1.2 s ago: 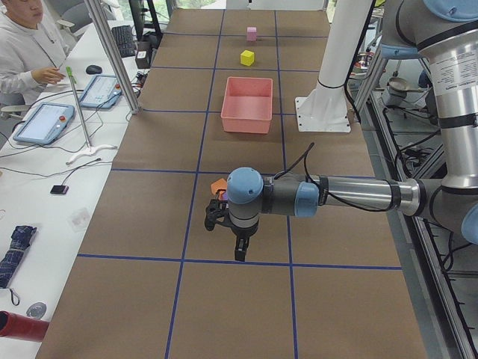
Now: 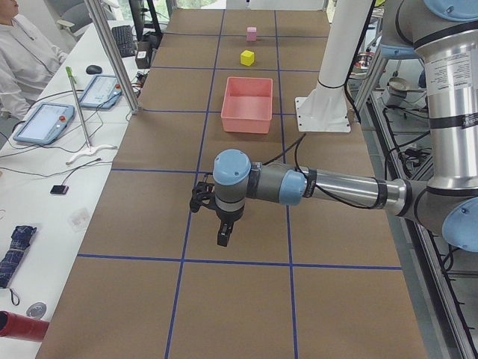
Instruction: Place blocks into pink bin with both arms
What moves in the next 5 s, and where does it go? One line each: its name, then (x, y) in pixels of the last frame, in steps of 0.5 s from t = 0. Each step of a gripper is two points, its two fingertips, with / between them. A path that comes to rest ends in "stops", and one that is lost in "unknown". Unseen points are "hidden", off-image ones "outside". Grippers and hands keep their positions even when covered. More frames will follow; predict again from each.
orange block: hidden hidden hidden (221, 190) (221, 190) (221, 190) (221, 190) (221, 190) (226, 177) (227, 143) (236, 117)
robot's left gripper: (224, 242)/(232, 217) (189, 214)/(204, 193) (189, 194)/(205, 177) (205, 184)/(220, 171) (210, 188)/(225, 176) (212, 190)/(227, 178) (214, 193)/(228, 181) (217, 196)/(231, 185) (221, 186)/(230, 178) (222, 148)/(230, 140) (232, 112)/(237, 103)
robot's right gripper: (248, 5)/outside (244, 4)/outside (243, 5)/outside (243, 5)/outside (243, 5)/outside (243, 5)/outside (243, 5)/outside (243, 5)/outside (243, 5)/outside (243, 6)/(240, 0) (239, 12)/(238, 7)

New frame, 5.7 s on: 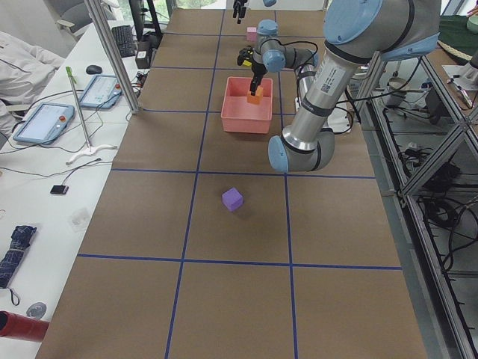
orange block: (255, 95) (257, 104) (259, 111) stops
yellow block: (247, 58) hidden hidden (247, 58) (247, 58) (245, 58) (242, 58) (242, 65) (245, 83) (249, 101) (249, 103)
robot's left gripper: (252, 96)/(257, 86) (238, 97)/(248, 86) (213, 115)/(228, 105) (212, 117)/(226, 107) (212, 117)/(226, 107) (204, 123)/(220, 114) (198, 155)/(217, 147) (204, 185)/(224, 177) (205, 194)/(224, 185) (207, 199)/(225, 189) (215, 199)/(232, 189)
robot's right gripper: (238, 26)/(234, 21) (241, 36)/(233, 31) (247, 51)/(238, 46) (252, 59)/(243, 54) (254, 63)/(245, 58) (251, 61)/(245, 57) (245, 61)/(242, 58) (244, 67)/(245, 63) (247, 82)/(249, 76) (242, 73)/(244, 64) (234, 57)/(236, 49)

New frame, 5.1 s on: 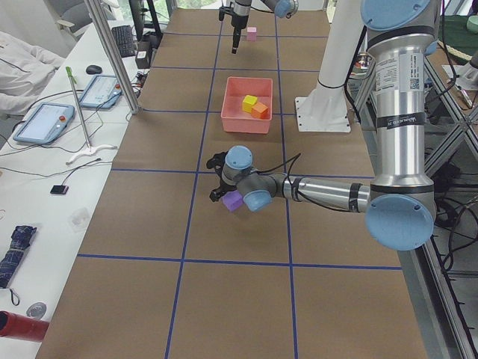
purple block: (232, 199) (232, 199) (232, 199) (232, 199) (232, 197) (233, 178) (230, 141) (235, 124) (244, 118) (249, 114) (249, 114)
robot's left gripper: (216, 199)/(233, 188) (223, 202)/(240, 190) (226, 202)/(242, 191) (226, 203)/(241, 192) (227, 203)/(239, 195) (228, 182)/(238, 175) (224, 129)/(233, 122) (233, 100)/(240, 92) (235, 94)/(244, 82) stops
robot's right gripper: (234, 56)/(235, 47) (232, 51)/(232, 42) (229, 46)/(228, 37) (228, 39)/(226, 31) (226, 29)/(222, 21) (221, 18)/(216, 11) (226, 16)/(220, 10) (237, 19)/(231, 13) (246, 18)/(244, 12) (245, 23)/(245, 18) (247, 29)/(247, 24)

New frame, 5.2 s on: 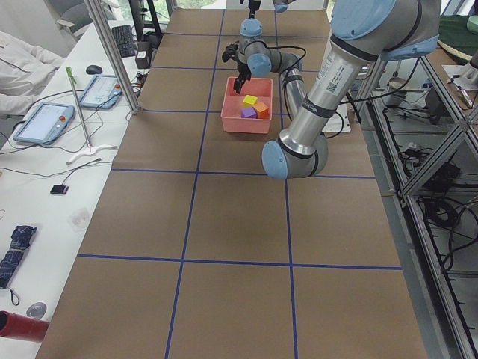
pink block: hidden hidden hidden hidden hidden hidden hidden (233, 42) (245, 58) (256, 75) (264, 95)
robot's left gripper: (238, 94)/(247, 82) (238, 94)/(247, 82) (238, 94)/(247, 82) (238, 95)/(247, 83) (232, 97)/(243, 85) (211, 118)/(225, 109) (193, 152)/(211, 141) (183, 197)/(200, 182) (190, 226)/(200, 204) (194, 232)/(203, 208) (194, 233)/(203, 209)
robot's right gripper: (249, 32)/(249, 26) (253, 34)/(253, 28) (254, 37)/(253, 30) (254, 39)/(252, 32) (250, 41)/(248, 37) (238, 40)/(237, 36) (233, 37)/(232, 33) (234, 46)/(234, 42) (246, 63)/(246, 58) (258, 79)/(259, 72) (254, 76)/(255, 66)

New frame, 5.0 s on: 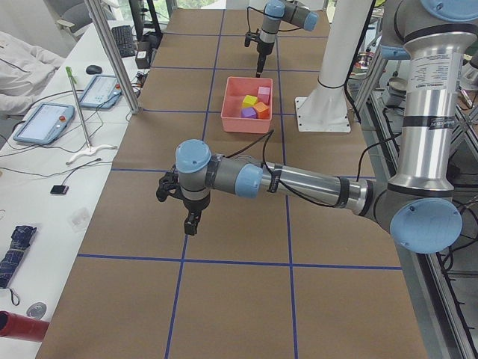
robot's left gripper: (194, 232)/(203, 209) (200, 240)/(208, 216) (210, 253)/(215, 227) (218, 263)/(225, 236) (222, 263)/(229, 236) (227, 266)/(233, 238) (227, 265)/(233, 237) (227, 264)/(233, 236) (228, 265)/(235, 237) stops
robot's right gripper: (255, 77)/(256, 67) (234, 53)/(234, 44) (216, 27)/(214, 19) (213, 11)/(210, 3) (224, 3)/outside (237, 5)/outside (240, 6)/outside stops

